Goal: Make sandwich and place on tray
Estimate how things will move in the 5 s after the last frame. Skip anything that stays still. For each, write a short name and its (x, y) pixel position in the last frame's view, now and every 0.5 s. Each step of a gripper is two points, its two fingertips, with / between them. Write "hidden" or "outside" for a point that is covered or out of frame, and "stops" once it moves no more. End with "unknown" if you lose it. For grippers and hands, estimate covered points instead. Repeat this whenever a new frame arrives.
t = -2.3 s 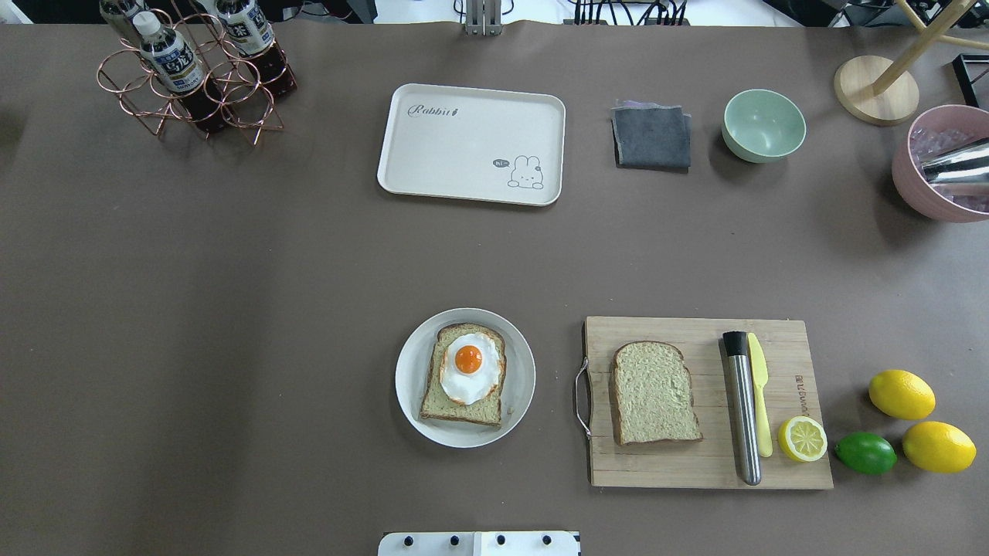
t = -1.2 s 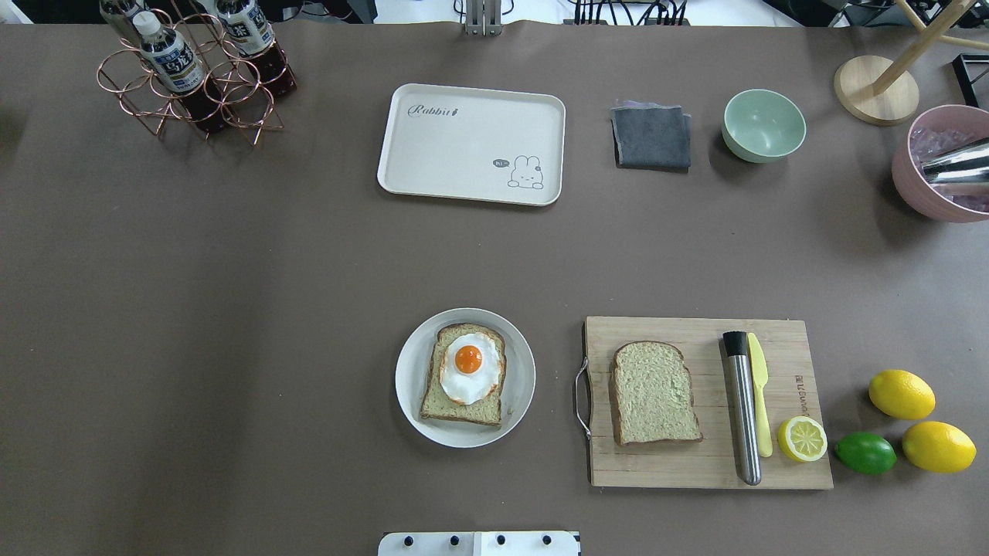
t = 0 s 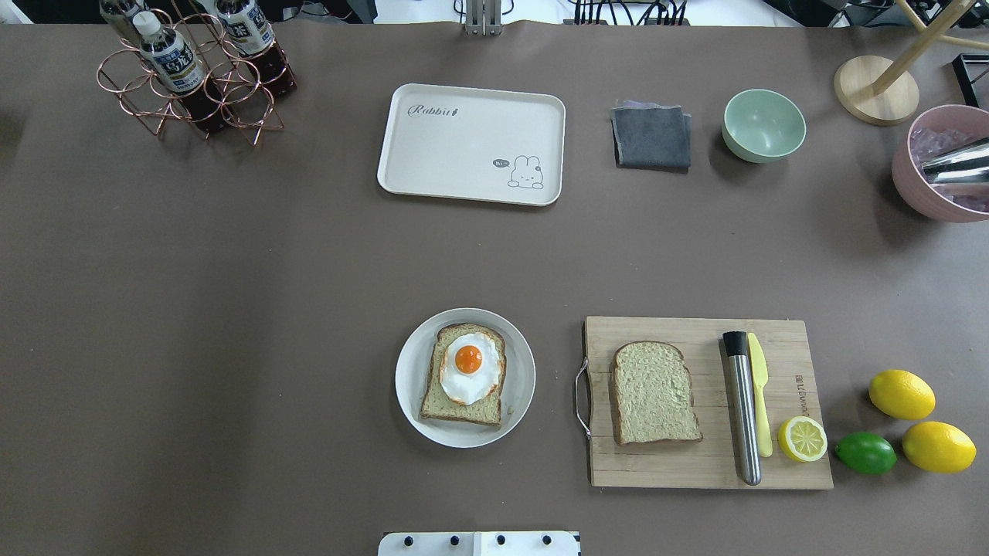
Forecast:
robot's right gripper: outside outside outside outside outside outside outside outside outside outside (947, 282)/outside

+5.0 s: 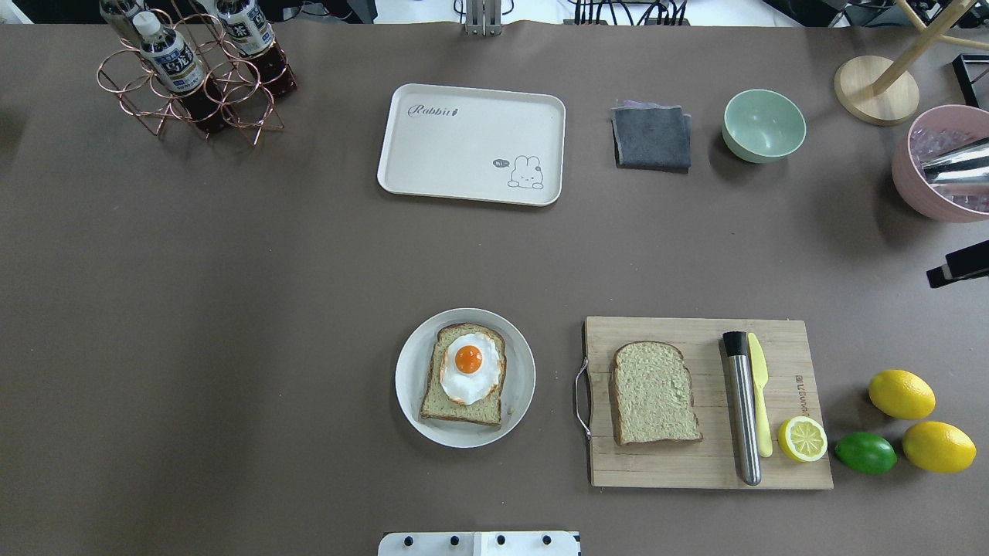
plain bread slice: (654, 392) (654, 392) (654, 392) (654, 392) (654, 392) (654, 392) (654, 392) (653, 391) (649, 388) (645, 385) (624, 369)
robot's right gripper: (953, 281)/outside (847, 323)/(904, 323) (751, 346)/(809, 350) (693, 375)/(751, 380) (671, 391)/(725, 396) (664, 392)/(714, 398) (661, 393)/(707, 398) (661, 393)/(703, 398) (668, 394)/(694, 397) (675, 391)/(679, 391) (657, 364)/(662, 365)

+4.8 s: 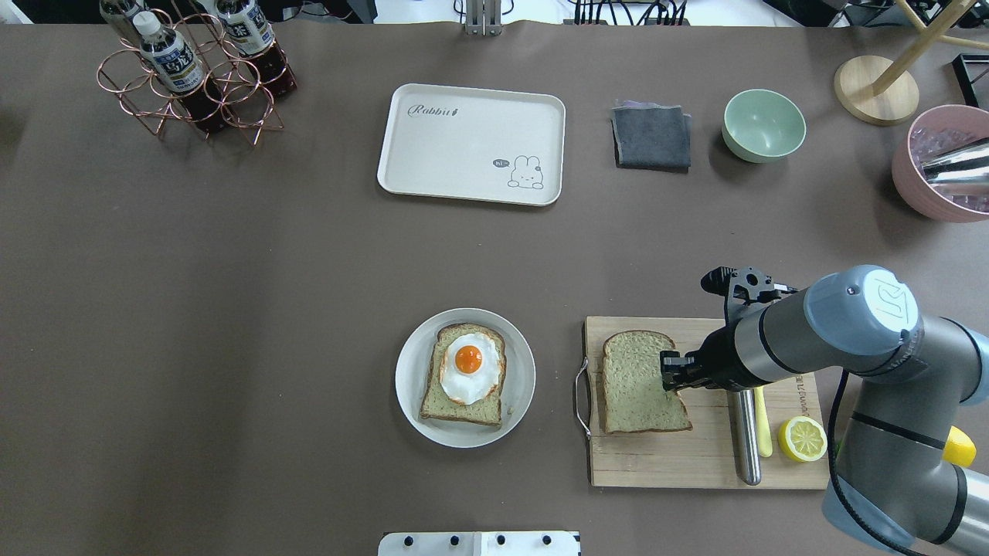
plain bread slice: (643, 383) (584, 348) (506, 367) (463, 374) stops
robot's left gripper: outside outside outside outside outside outside outside outside (99, 307)/(152, 300) (248, 348)/(298, 341) (322, 363)/(366, 358)
robot's right gripper: (666, 374)/(670, 375) (613, 350)/(617, 351) (540, 370)/(543, 371) (498, 377)/(501, 377) (493, 375)/(496, 375) (486, 373)/(504, 376) (490, 345)/(543, 356) (552, 308)/(606, 324) (648, 294)/(702, 303) (782, 299)/(835, 303) (886, 316)/(939, 317)

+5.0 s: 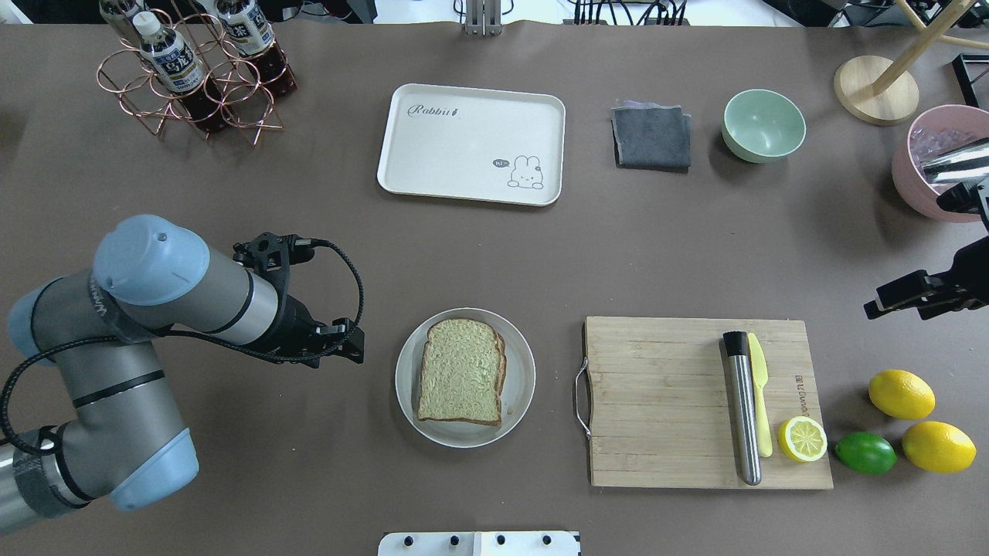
plain bread slice: (459, 372) (459, 372) (459, 372) (459, 372) (459, 372) (459, 372) (459, 372) (459, 372) (463, 370) (467, 346) (465, 279)
round white plate: (465, 377) (465, 377) (465, 377) (465, 377) (465, 377) (465, 377) (465, 377) (465, 377) (469, 374) (471, 351) (467, 284)
bread slice with brown crust: (464, 375) (464, 375) (464, 375) (464, 375) (464, 375) (464, 375) (464, 375) (464, 375) (467, 373) (470, 349) (467, 282)
robot's left gripper: (319, 363)/(364, 358) (367, 371)/(403, 368) (380, 377)/(413, 376) (387, 382)/(416, 381) (393, 383)/(415, 382) (395, 384)/(413, 384) (396, 385)/(413, 384) (399, 385)/(411, 384) (408, 383)/(410, 383) (410, 361)/(412, 361) (408, 302)/(409, 302)
robot's right gripper: (883, 315)/(936, 316) (938, 331)/outside (946, 332)/outside (948, 331)/outside (951, 330)/outside stops

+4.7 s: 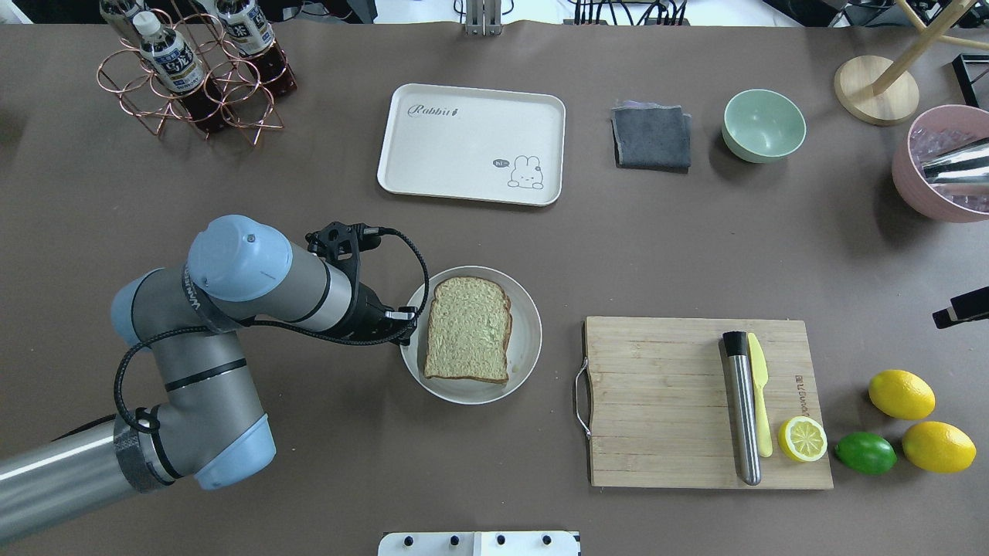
plain bread slice: (467, 330) (464, 247) (454, 173) (452, 139) (458, 126) (462, 119) (465, 121) stops
round white plate: (471, 335) (465, 253) (453, 180) (450, 148) (457, 134) (459, 127) (463, 128) stops
bread slice with brown crust: (470, 334) (466, 252) (455, 179) (454, 145) (460, 133) (462, 125) (466, 127) stops
robot's left gripper: (409, 343)/(411, 342) (407, 272)/(409, 271) (393, 194)/(394, 194) (398, 153)/(399, 153) (405, 141)/(406, 141) (411, 133)/(412, 133) (416, 134)/(418, 133) (387, 130)/(428, 119) (309, 147)/(364, 138) (180, 186)/(242, 189) outside/(60, 245)
robot's right gripper: (955, 324)/outside (953, 324)/outside (952, 320)/outside (955, 313)/outside (951, 313)/outside (947, 315)/outside (947, 317)/outside (943, 318)/outside (946, 317)/outside (958, 314)/outside outside

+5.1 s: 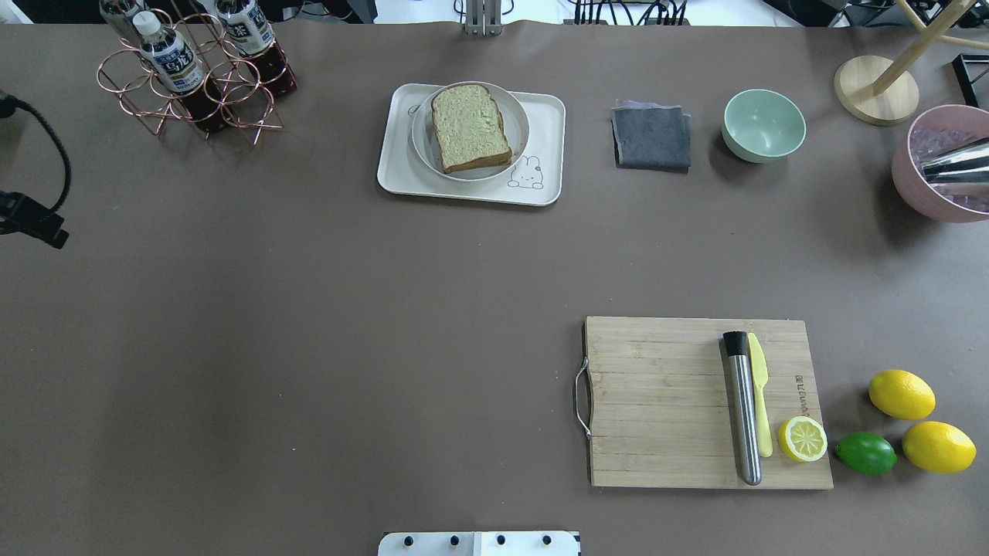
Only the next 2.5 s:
robot's left gripper: outside/(19, 256) outside outside outside outside outside

